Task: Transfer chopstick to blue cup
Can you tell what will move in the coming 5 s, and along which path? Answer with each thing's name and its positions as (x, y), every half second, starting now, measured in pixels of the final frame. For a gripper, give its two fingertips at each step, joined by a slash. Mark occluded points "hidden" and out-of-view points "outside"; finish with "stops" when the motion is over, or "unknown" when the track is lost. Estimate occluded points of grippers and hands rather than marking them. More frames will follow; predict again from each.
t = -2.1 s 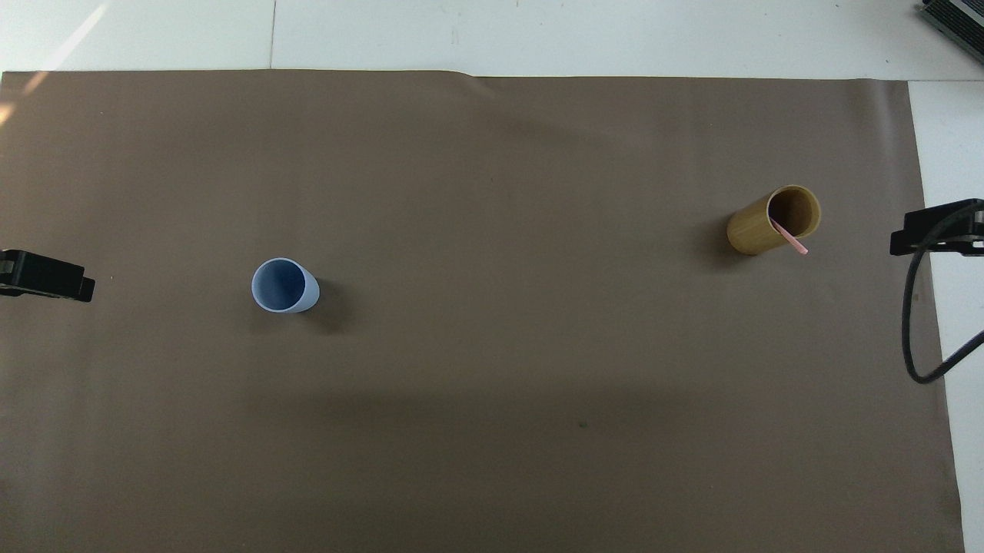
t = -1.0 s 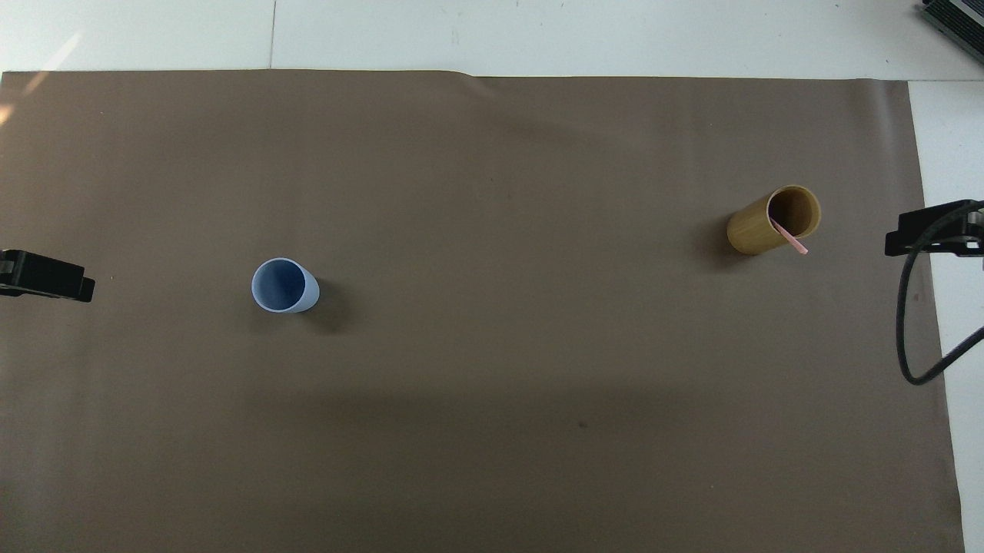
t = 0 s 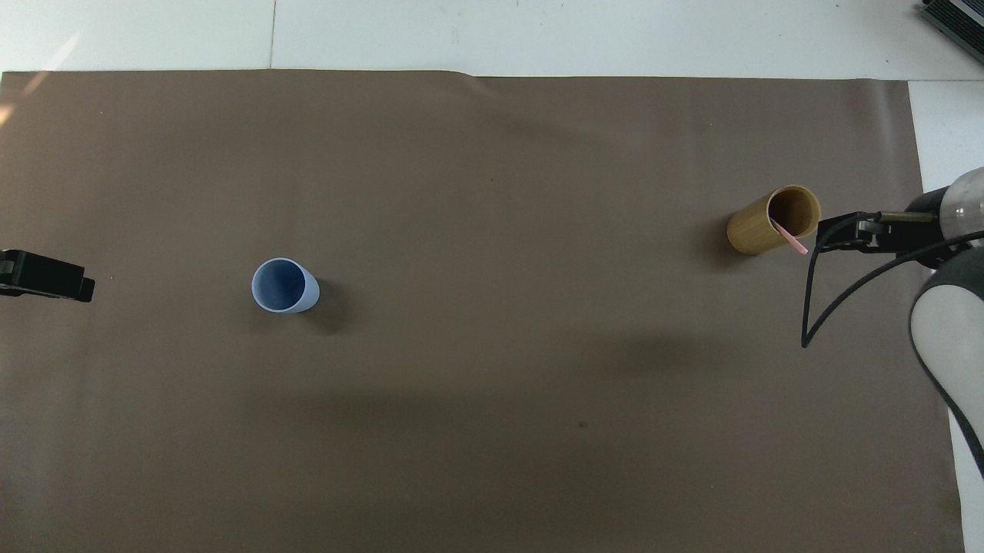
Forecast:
pink chopstick: (780, 229) (780, 229) (781, 228) (791, 226) (827, 221) (824, 232) (799, 235) stops
robot's left gripper: (80, 289)/outside (80, 289)/outside (80, 289)/outside (80, 289)/outside (80, 289)/outside (80, 289)/outside (80, 289)/outside (80, 289)/outside (95, 296)/(0, 288) (231, 267)/(157, 264) (273, 271)/(210, 269)
robot's right gripper: (886, 257)/(813, 248) (831, 260)/(777, 255) (806, 255)/(793, 254) (819, 248)/(813, 247) (893, 249)/(885, 248) (854, 257)/(847, 254) (822, 257)/(815, 254) stops

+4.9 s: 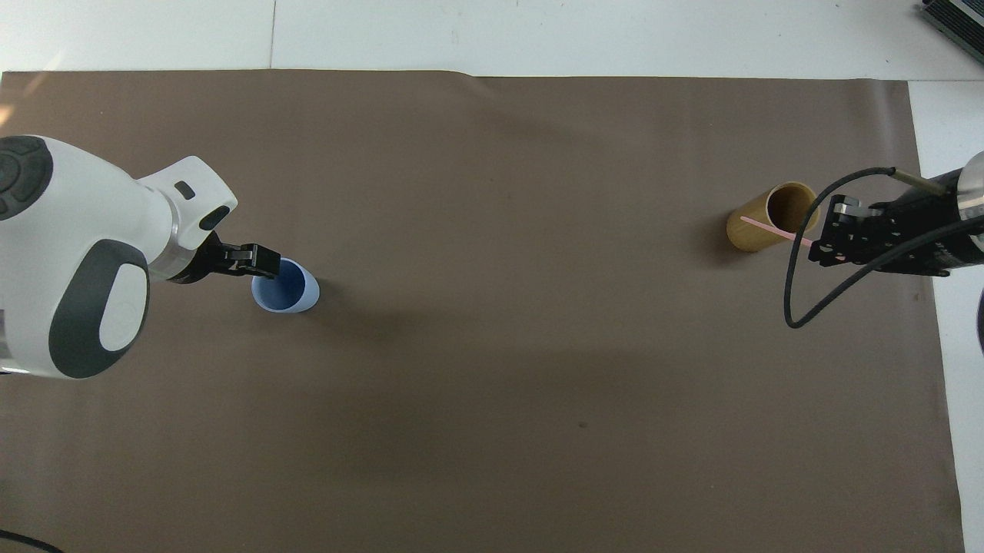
pink chopstick: (792, 237) (792, 238) (796, 241) (797, 242) (824, 254) (830, 257) (825, 258) (809, 264) (773, 272) (680, 283) (610, 301)
blue cup: (286, 286) (286, 286) (289, 289) (321, 271) (456, 294) (517, 309) (529, 314) (527, 313) stops
robot's left gripper: (265, 268)/(200, 267) (280, 284)/(227, 283) (260, 288)/(254, 288) (287, 268)/(284, 268) (427, 290)/(424, 289) (484, 303)/(481, 303) (497, 310)/(495, 310) (499, 310)/(494, 310) (490, 282)/(436, 281) (323, 232)/(251, 235) (163, 250)/(83, 240)
robot's right gripper: (819, 258)/(813, 255) (819, 261)/(812, 258) (823, 262)/(817, 259) (824, 262)/(818, 259) (854, 276)/(848, 272) (861, 277)/(854, 273) (856, 278)/(850, 274) (834, 282)/(828, 277) (794, 291)/(789, 285) (676, 291)/(672, 284) (591, 319)/(587, 313)

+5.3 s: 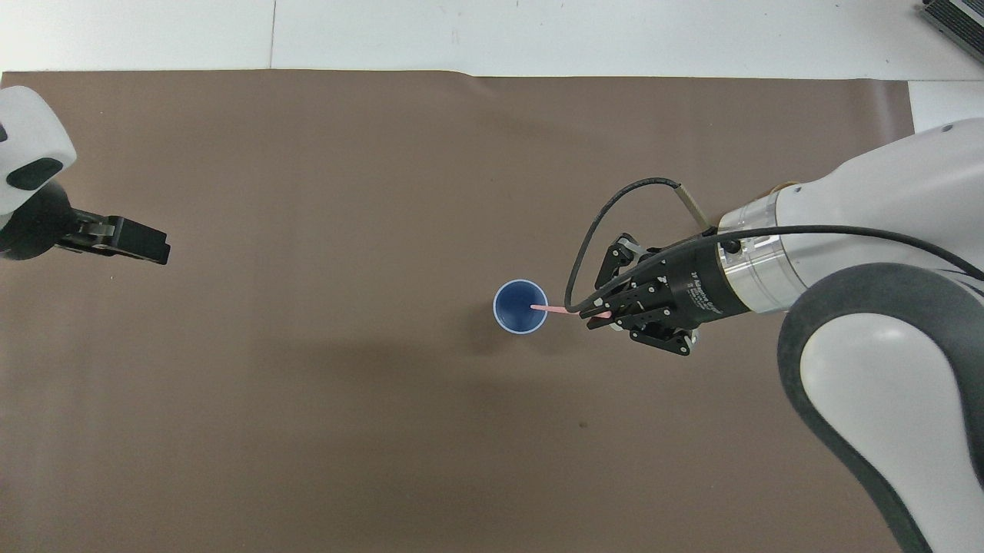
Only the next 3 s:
pink chopstick: (572, 310) (549, 309) (545, 299) stops
robot's left gripper: (133, 270)/(47, 257) (107, 294)/(14, 279) stops
robot's right gripper: (577, 316)/(573, 310) (555, 317)/(551, 311) (563, 298)/(557, 288) (594, 302)/(557, 247) (727, 253)/(668, 219) (895, 242)/(817, 219) (937, 256)/(851, 237)

